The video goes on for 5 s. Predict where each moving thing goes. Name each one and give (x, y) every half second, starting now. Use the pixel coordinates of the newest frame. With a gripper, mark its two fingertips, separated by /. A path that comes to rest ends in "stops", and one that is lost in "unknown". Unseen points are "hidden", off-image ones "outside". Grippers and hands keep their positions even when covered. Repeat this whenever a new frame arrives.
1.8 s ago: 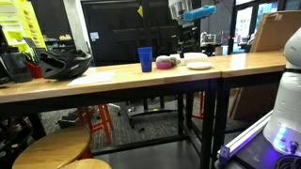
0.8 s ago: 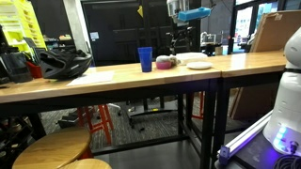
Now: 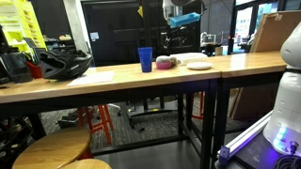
gripper: (180, 48)/(168, 52) (178, 51)/(166, 55) (173, 50)/(161, 54) (174, 49)/(163, 54) (172, 49)/(161, 53) (170, 51)/(160, 55) (170, 52)/(160, 56) (170, 50)/(159, 54) (169, 53)/(159, 57) (168, 56)/(159, 60) (168, 61)/(161, 64)

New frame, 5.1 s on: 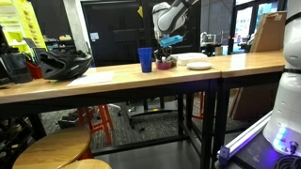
grey cloth: (168, 61) (168, 59) (169, 56) (170, 54) (177, 50) (184, 46) (192, 42) (207, 45) (213, 48) (214, 49) (216, 52)
gripper: (167, 62)/(161, 64) (164, 63)/(163, 63) (164, 58)/(163, 58) (169, 48)/(168, 48) (174, 43)/(173, 43) (182, 37)/(181, 37) (194, 31)/(193, 31) (211, 33)/(210, 33) (216, 37)/(215, 38) (216, 38)/(215, 38) (220, 43)/(219, 43)

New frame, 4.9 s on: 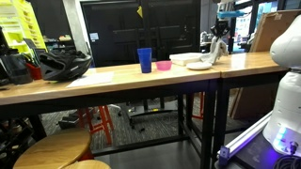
grey cloth: (216, 52) (220, 55) (223, 58) (223, 60) (219, 59) (213, 57) stops
gripper: (219, 42)/(218, 42) (226, 47)/(224, 47) (228, 53)/(227, 53) (228, 61)/(227, 61) (222, 58)/(221, 58) (211, 53)/(210, 53) (215, 58)/(214, 58) (211, 59)/(210, 59) (208, 58)/(207, 58) stops

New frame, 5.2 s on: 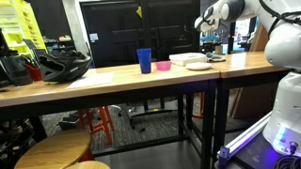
grey cloth: (213, 58) (215, 58) (218, 59) (222, 61) (226, 62) (231, 63) (234, 63) (238, 61) (242, 60) (244, 59) (245, 58)
gripper: (207, 58)/(206, 58) (208, 59)/(207, 59) (210, 60)/(209, 60) (214, 62)/(213, 62) (218, 63)/(217, 63) (223, 64)/(221, 64) (230, 63)/(229, 63) (239, 62)/(238, 62) (244, 61)/(243, 61) (249, 60)/(247, 60) (251, 59)/(250, 59)

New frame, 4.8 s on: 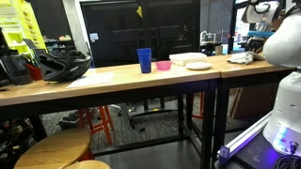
grey cloth: (245, 58) (245, 57) (244, 57) (242, 57) (238, 57) (233, 56) (228, 56) (224, 56) (220, 57) (217, 58) (214, 59)
gripper: (251, 60)/(249, 59) (250, 59)/(249, 59) (247, 58)/(245, 58) (243, 57)/(241, 57) (237, 57)/(236, 57) (230, 56)/(229, 56) (223, 56)/(222, 56) (218, 56)/(217, 56) (211, 57)/(210, 57) (206, 59)/(205, 59) (202, 60)/(201, 60)

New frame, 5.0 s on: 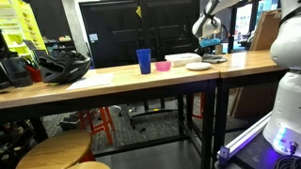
grey cloth: (214, 59) (211, 59) (209, 60) (212, 60) (218, 61) (222, 61) (224, 62) (225, 63) (226, 63) (226, 63) (223, 64)
white foam container: (183, 59) (180, 59) (178, 59) stops
gripper: (202, 60)/(201, 60) (200, 60)/(199, 61) (198, 61)/(197, 61) (200, 61)/(199, 61) (208, 61)/(207, 62) (214, 62)/(213, 62) (214, 61)/(213, 61) (211, 61)/(210, 61) (214, 63)/(213, 64) (214, 64)/(213, 64) (209, 65)/(208, 65)

